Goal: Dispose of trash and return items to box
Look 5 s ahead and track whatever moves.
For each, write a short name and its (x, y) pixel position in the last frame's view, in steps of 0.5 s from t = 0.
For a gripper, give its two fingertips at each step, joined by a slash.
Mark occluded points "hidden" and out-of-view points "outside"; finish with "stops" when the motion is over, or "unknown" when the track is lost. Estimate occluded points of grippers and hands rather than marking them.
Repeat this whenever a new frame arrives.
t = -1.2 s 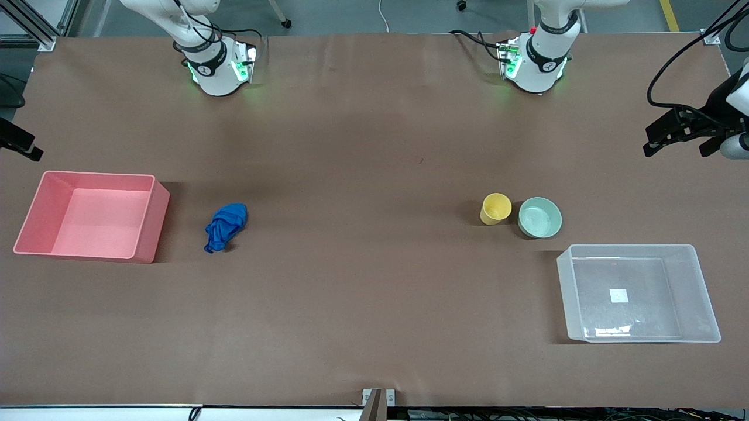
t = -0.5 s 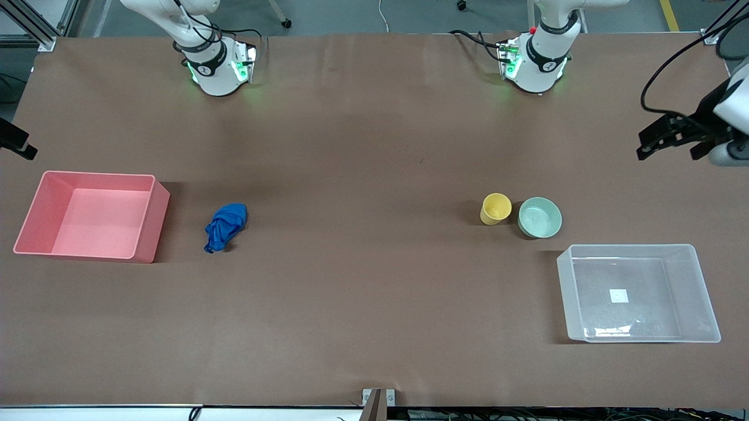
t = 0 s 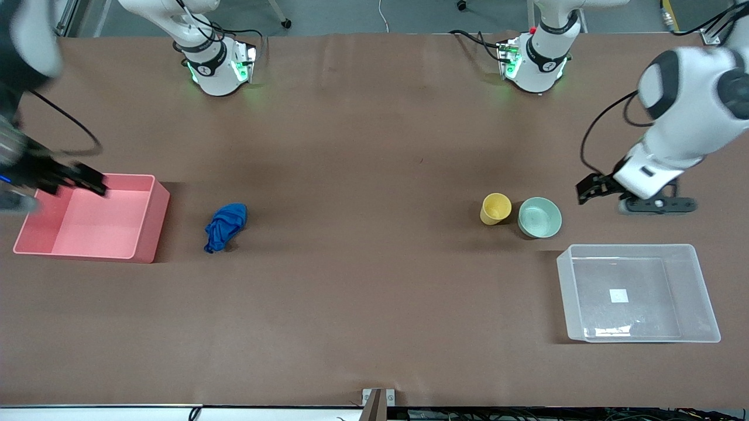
crumpled blue cloth: (226, 226) (226, 226) (226, 226) (227, 226) (178, 220) (128, 214) (93, 212) (123, 223) stops
mint green bowl: (540, 218) (540, 218) (540, 218) (537, 218) (566, 240) (595, 264) (618, 286) (607, 295) stops
robot's left gripper: (583, 200)/(622, 200) (548, 211)/(578, 211) (540, 215)/(566, 214) (551, 220)/(556, 219) (576, 205)/(577, 205) (610, 246)/(611, 246) (638, 289)/(640, 289) (622, 297)/(624, 297) (635, 302)/(656, 302) (585, 253)/(624, 256) (508, 213)/(541, 221)
robot's right gripper: (57, 190)/(102, 191) (168, 230)/(203, 226) (201, 238)/(231, 233) (216, 235)/(230, 233) (215, 233)/(220, 233) (98, 222)/(104, 222) (85, 220)/(90, 220) (94, 226)/(119, 224) (54, 220)/(91, 222) (72, 196)/(113, 202) outside/(36, 155)

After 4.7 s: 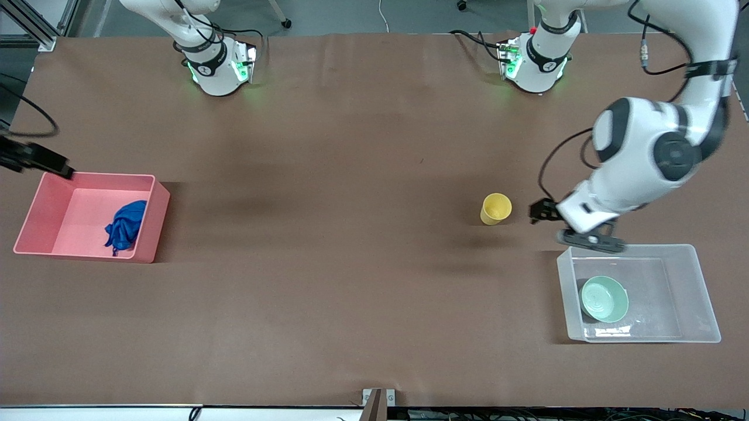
yellow cup: (495, 209) (495, 209) (495, 209) (504, 213) (544, 232) (599, 274) (609, 289) stops
robot's left gripper: (537, 222)/(573, 229) (500, 210)/(530, 217) (494, 209)/(516, 214) (503, 214)/(504, 214) (555, 238)/(557, 238) (615, 285)/(617, 285) (621, 289)/(624, 290) (634, 297)/(667, 301) (674, 245)/(724, 250) (689, 169)/(742, 171) (697, 147)/outside
robot's right gripper: (27, 169)/(73, 176) outside/(45, 155) outside/(42, 156) outside/(37, 156) outside/(47, 152) outside/(42, 151) stops

